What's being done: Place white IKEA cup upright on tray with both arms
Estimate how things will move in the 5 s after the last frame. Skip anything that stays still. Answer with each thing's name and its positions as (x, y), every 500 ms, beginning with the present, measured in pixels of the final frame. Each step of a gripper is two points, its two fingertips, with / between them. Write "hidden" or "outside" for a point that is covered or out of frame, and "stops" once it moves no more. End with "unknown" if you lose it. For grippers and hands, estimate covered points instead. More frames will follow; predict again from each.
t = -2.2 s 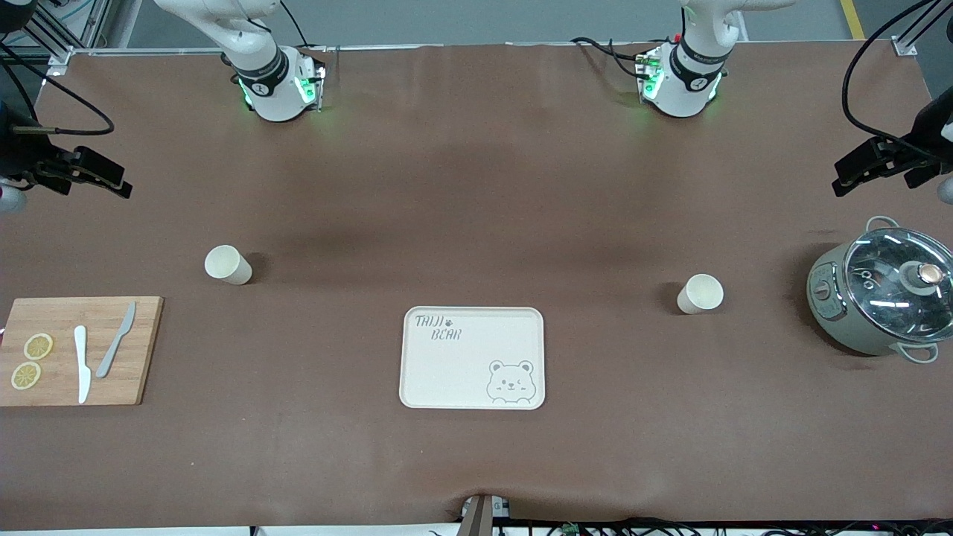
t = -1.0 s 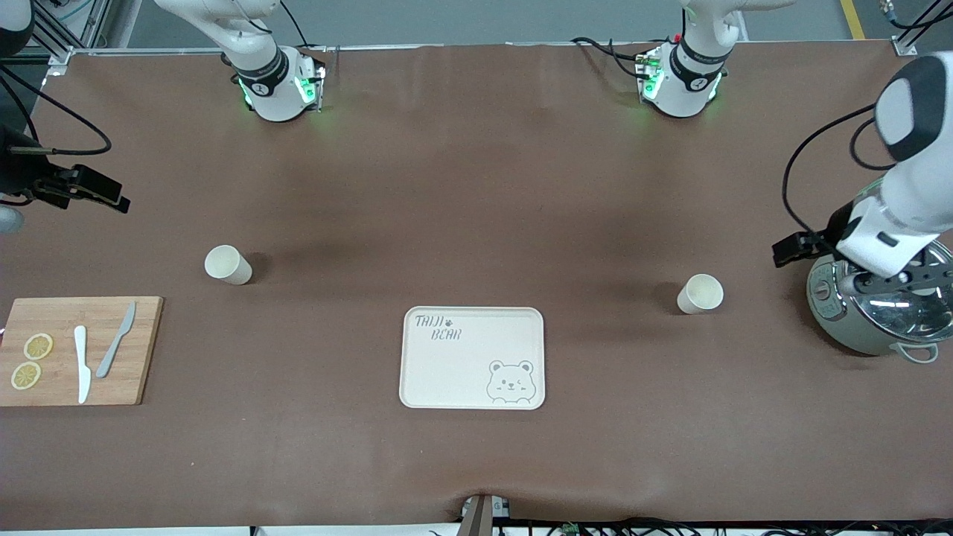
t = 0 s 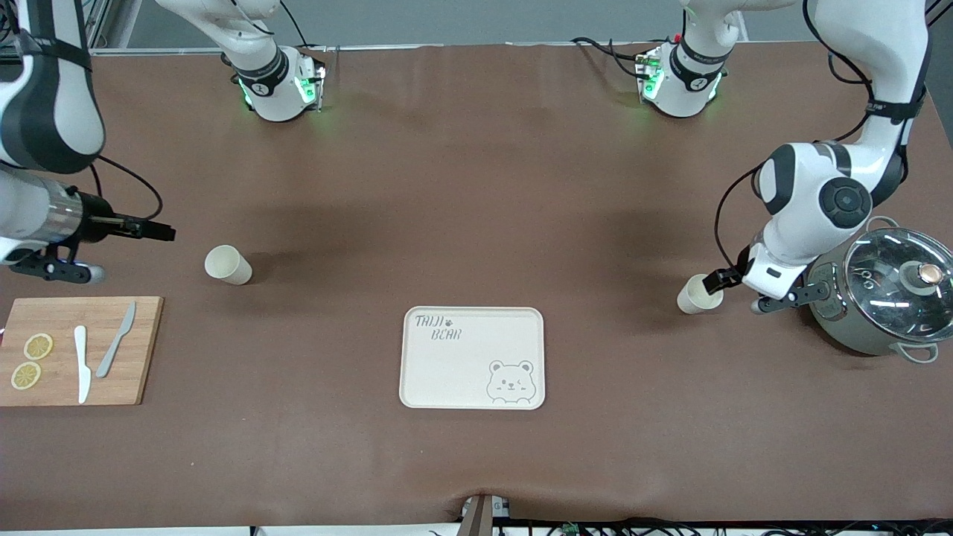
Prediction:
white cup: (228, 265) (228, 265) (228, 265) (228, 265) (228, 265) (233, 259) (256, 256) (299, 266) (348, 282) (399, 317) (422, 327)
white cup: (700, 293) (692, 293) (685, 293) (639, 307) (586, 324) (552, 336) (524, 337) (515, 334) stops
robot's left gripper: (711, 292)/(749, 282) (700, 298)/(724, 291) (697, 295)/(698, 294) (655, 305)/(656, 305) (596, 325)/(598, 324) (566, 340)/(567, 339) (530, 335)/(531, 335) (521, 341)/(535, 336) (540, 347)/(580, 330) (613, 335)/(656, 314) (684, 323)/(728, 301)
robot's right gripper: (125, 227)/(171, 234) (154, 227)/(195, 236) (170, 239)/(207, 248) (181, 246)/(210, 254) (199, 253)/(212, 257) (210, 255)/(210, 255) (234, 245)/(235, 245) (282, 251)/(283, 251) (338, 267)/(339, 267) (391, 301)/(391, 302) (417, 313)/(417, 314)

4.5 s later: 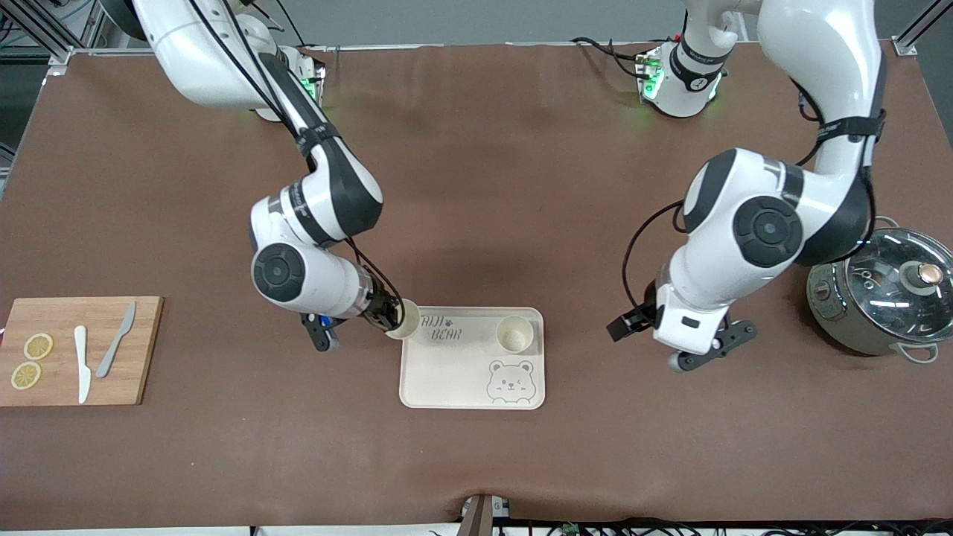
white cup: (401, 319) (423, 328) (429, 330) stops
robot's left gripper: (616, 334)/(659, 313) (689, 322)/(733, 300) (767, 287)/(817, 268) (826, 250)/(885, 241) (840, 229)/(902, 219) (846, 221)/(910, 212) (856, 186)/(923, 175) (829, 162)/(896, 154) (826, 165)/(892, 158) (826, 174)/(892, 166) (830, 177)/(895, 169)
robot's right gripper: (393, 302)/(393, 303) (417, 313)/(418, 314) (428, 315)/(428, 316) (410, 302)/(424, 326) (378, 269)/(403, 308) (291, 236)/(325, 271) (212, 218)/(257, 239) (126, 227)/(178, 220) (73, 163)/(133, 152) (81, 151)/(141, 146) (80, 154)/(140, 150)

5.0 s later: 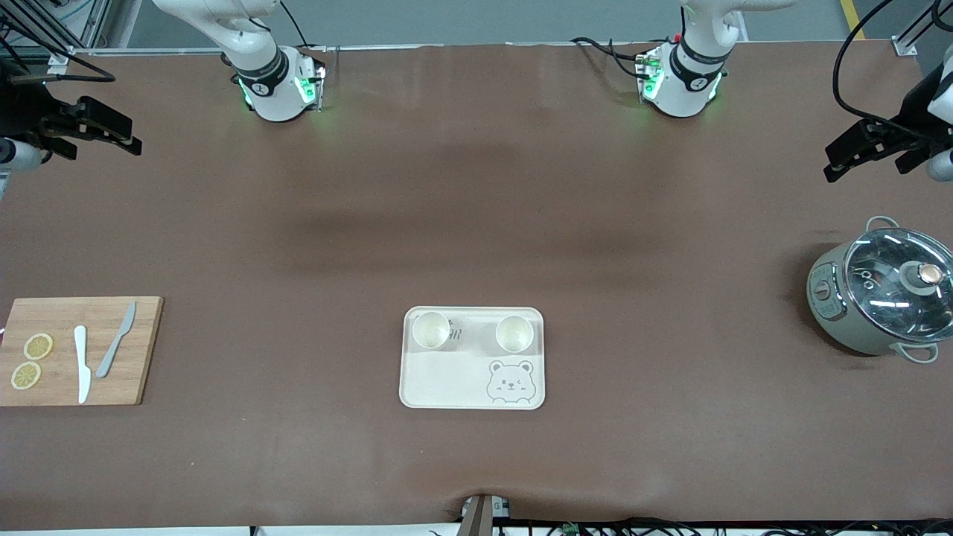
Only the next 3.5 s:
robot's left gripper: (830, 177)/(895, 169) (838, 178)/(904, 169) (843, 177)/(908, 167) (852, 175)/(919, 164) stops
robot's right gripper: (80, 154)/(140, 150) (81, 155)/(140, 151) (78, 158)/(137, 154) (78, 161)/(137, 158) (57, 162)/(115, 162) (55, 167)/(115, 167) stops

